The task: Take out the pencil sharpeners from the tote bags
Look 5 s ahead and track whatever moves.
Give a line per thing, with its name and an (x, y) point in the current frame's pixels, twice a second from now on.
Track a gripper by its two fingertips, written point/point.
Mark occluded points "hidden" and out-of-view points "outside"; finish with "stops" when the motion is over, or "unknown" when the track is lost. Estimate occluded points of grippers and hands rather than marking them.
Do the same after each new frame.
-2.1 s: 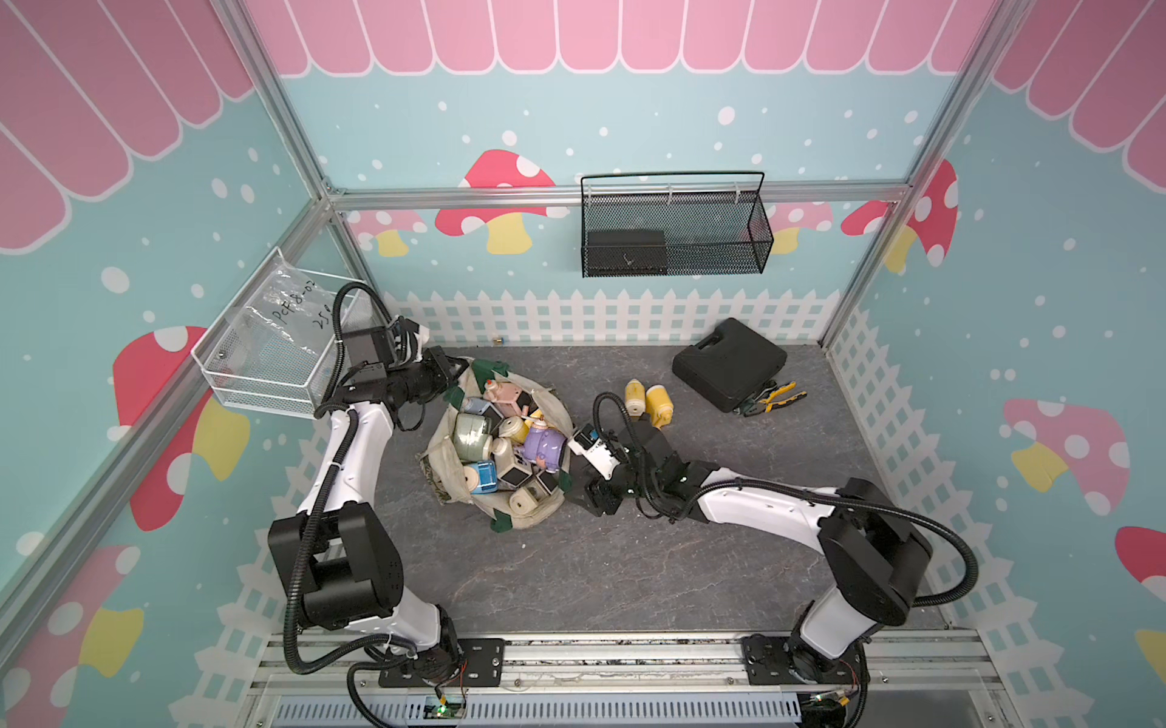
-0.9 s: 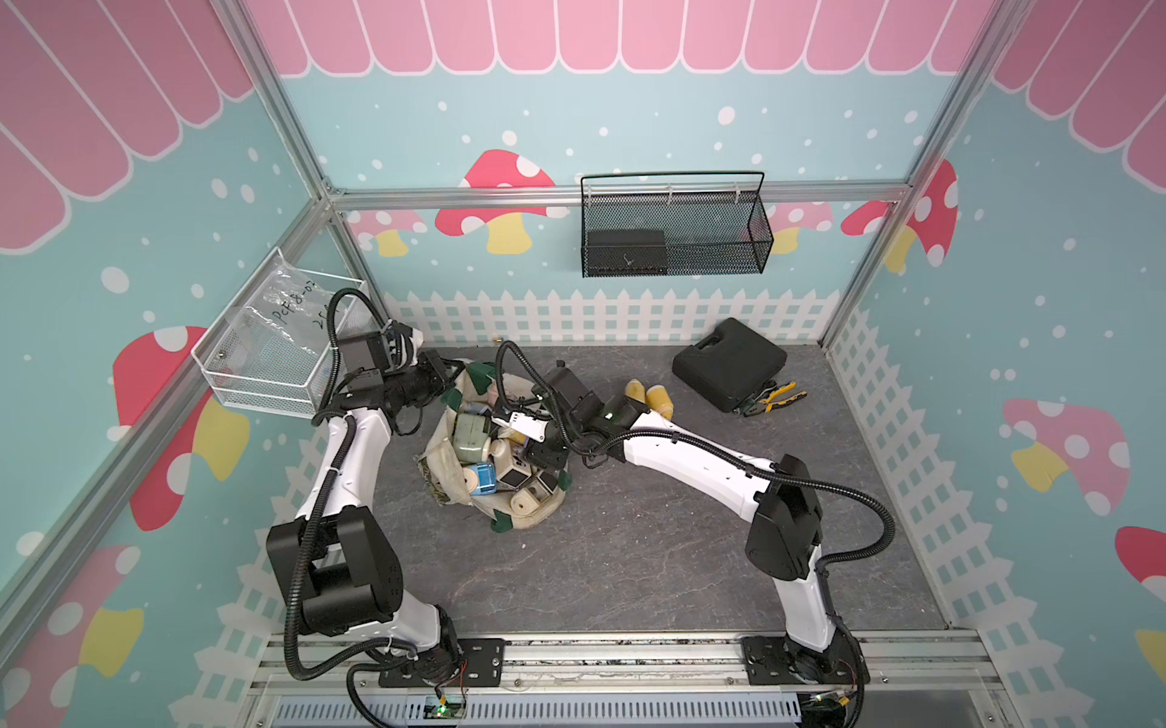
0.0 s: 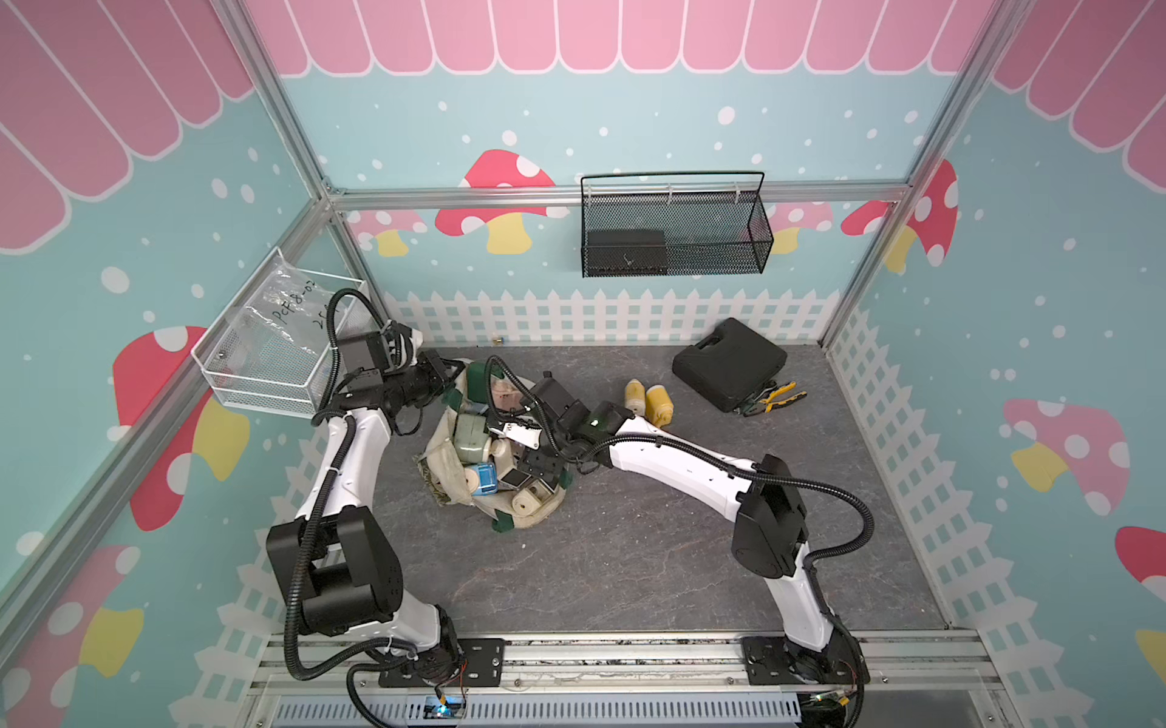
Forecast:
purple pencil sharpener: hidden hidden hidden hidden hidden (527, 437) (526, 439) (536, 440) (601, 430) (684, 423) (703, 415)
robot's right gripper: (525, 463)/(539, 425) (540, 459)/(557, 420) (539, 451)/(555, 415) (541, 444)/(556, 411) (540, 441)/(556, 409) (533, 443)/(552, 411) (525, 453)/(543, 420) (526, 471)/(540, 433) (598, 440)/(616, 409) (673, 437)/(699, 424) (686, 419)/(714, 411)

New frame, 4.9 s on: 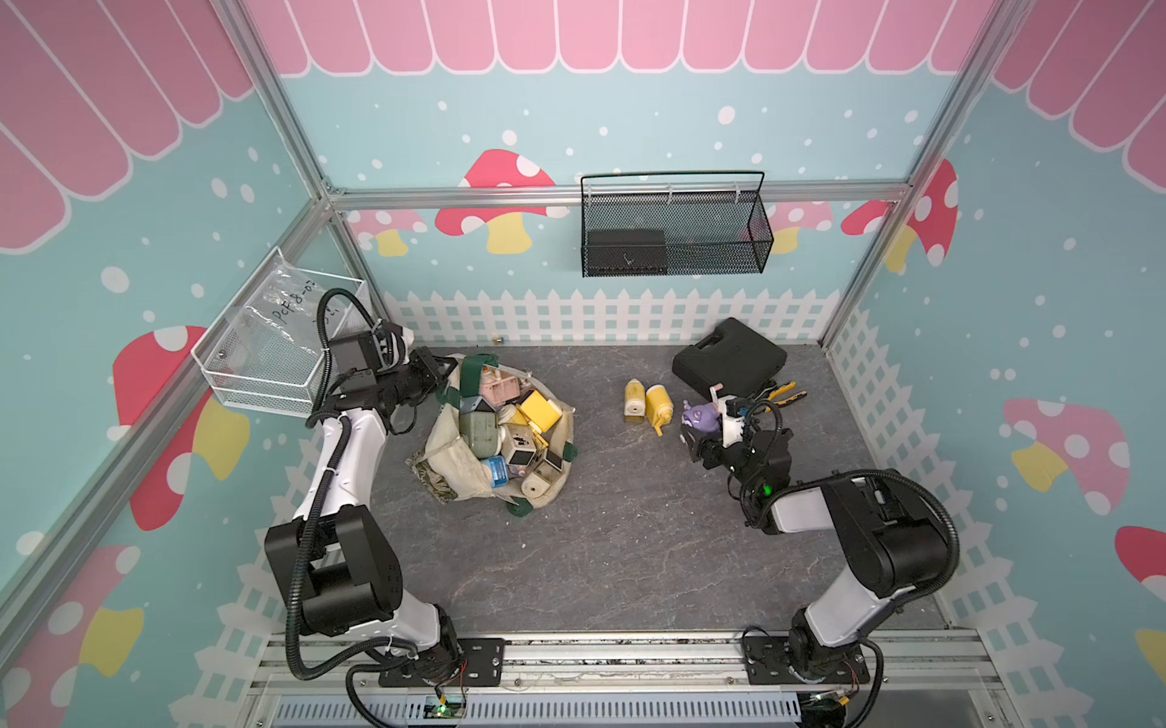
purple pencil sharpener: (701, 419) (707, 402) (701, 399) (698, 398) (695, 397) (691, 397) (687, 399) (683, 400) (683, 400) hidden (683, 400)
robot's right gripper: (684, 425)/(713, 417) (690, 406)/(716, 402) (687, 401)/(711, 401) (683, 395)/(707, 398) (680, 398)/(704, 400) (676, 397)/(705, 400) (676, 400)/(706, 400) (696, 380)/(731, 378) (623, 389)/(648, 374) (536, 413)/(556, 391) (489, 431)/(513, 413)

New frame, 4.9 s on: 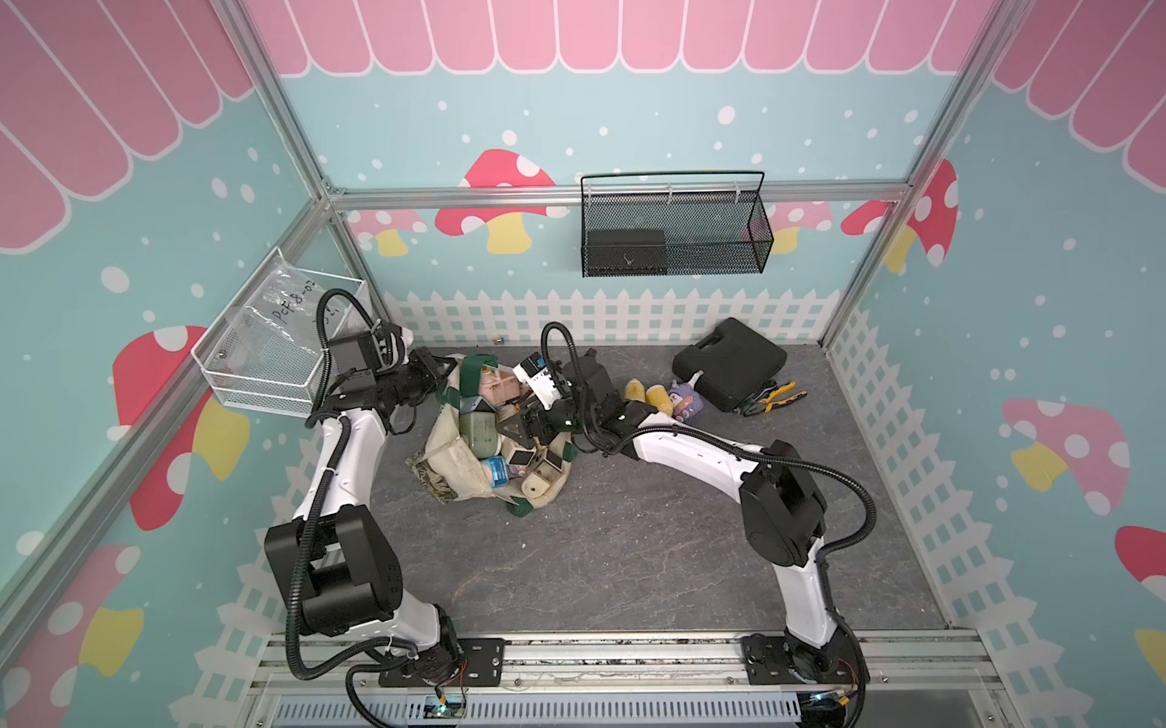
green pencil sharpener: (479, 433) (479, 433) (478, 433) (477, 433) (477, 432) (479, 427) (490, 408) (530, 399) (628, 409) (716, 435) (734, 436)
robot's right gripper: (497, 427)/(519, 409) (467, 424)/(497, 411) (454, 424)/(487, 414) (458, 427)/(484, 421) (459, 426)/(482, 421) (461, 415)/(485, 409) (470, 400)/(495, 390) (499, 391)/(524, 379) (612, 378)/(638, 372) (700, 421)/(727, 422) (721, 423)/(747, 425)

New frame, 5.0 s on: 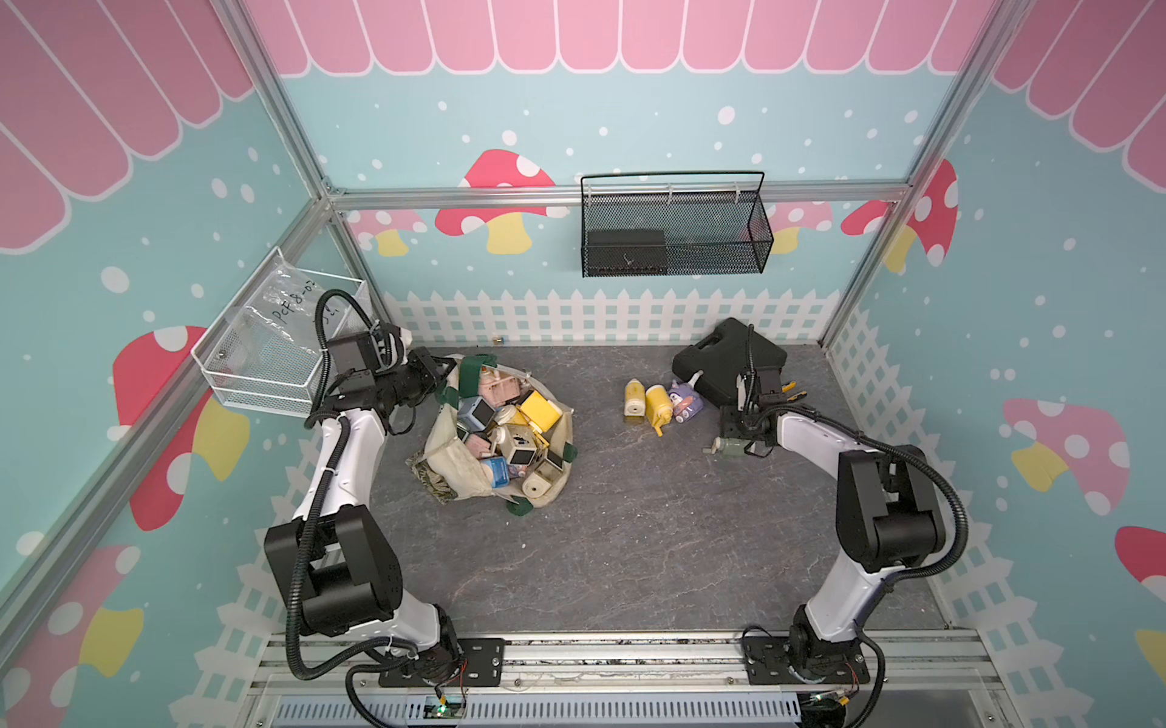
robot's right gripper: (721, 423)/(747, 426) (716, 408)/(741, 410) (712, 409)/(737, 411) (713, 397)/(746, 399) (733, 389)/(779, 392) (715, 400)/(741, 399) (563, 438)/(584, 419) (532, 470)/(547, 433) (518, 473)/(529, 435) (510, 472)/(521, 436) (509, 453)/(521, 425)

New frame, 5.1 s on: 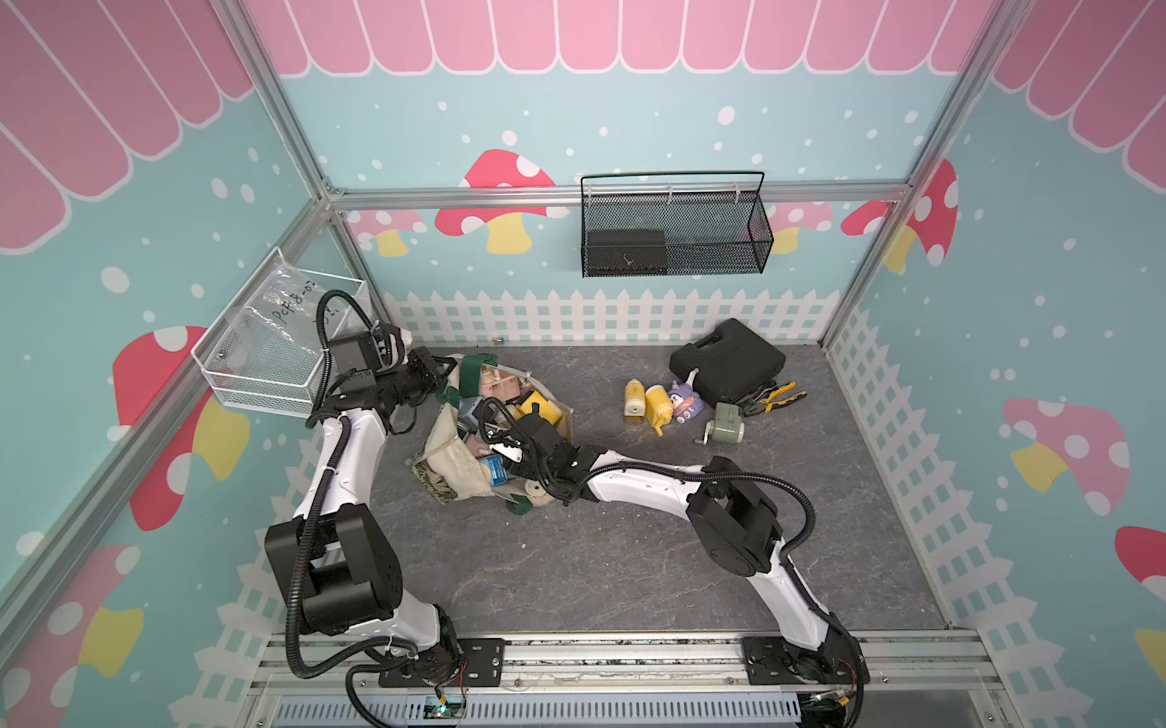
cream and black pencil sharpener: hidden hidden (508, 409) (606, 389) (723, 409) (765, 414) (772, 411) (765, 408) (762, 408) hidden hidden
robot's right gripper: (508, 451)/(520, 425) (506, 447)/(516, 426) (504, 428)/(517, 406) (607, 398)/(625, 381) (730, 420)/(753, 421) (760, 423)/(781, 429) (761, 414)/(780, 422) (755, 405)/(773, 412) (749, 401)/(774, 411) (753, 397)/(781, 408) (744, 393)/(770, 401)

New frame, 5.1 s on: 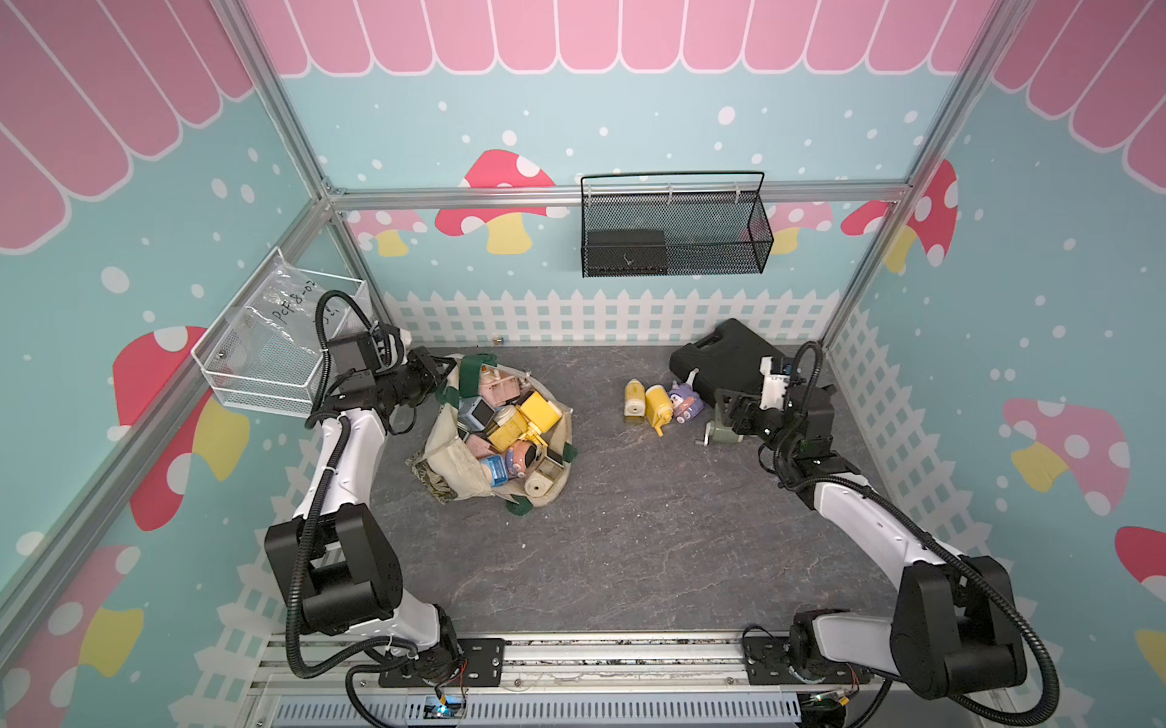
beige rounded pencil sharpener: (545, 479) (545, 479) (545, 479) (545, 479) (545, 479) (545, 479) hidden hidden (528, 470) (550, 443) (594, 396)
robot's right gripper: (718, 392)/(744, 395) (591, 417)/(611, 403) (511, 453)/(527, 434) (524, 470)/(543, 448) (552, 472)/(551, 436) (559, 482)/(547, 447) (547, 486)/(531, 457) (542, 481)/(533, 460) (539, 471)/(536, 448) (533, 459)/(537, 434) (600, 410)/(614, 387)

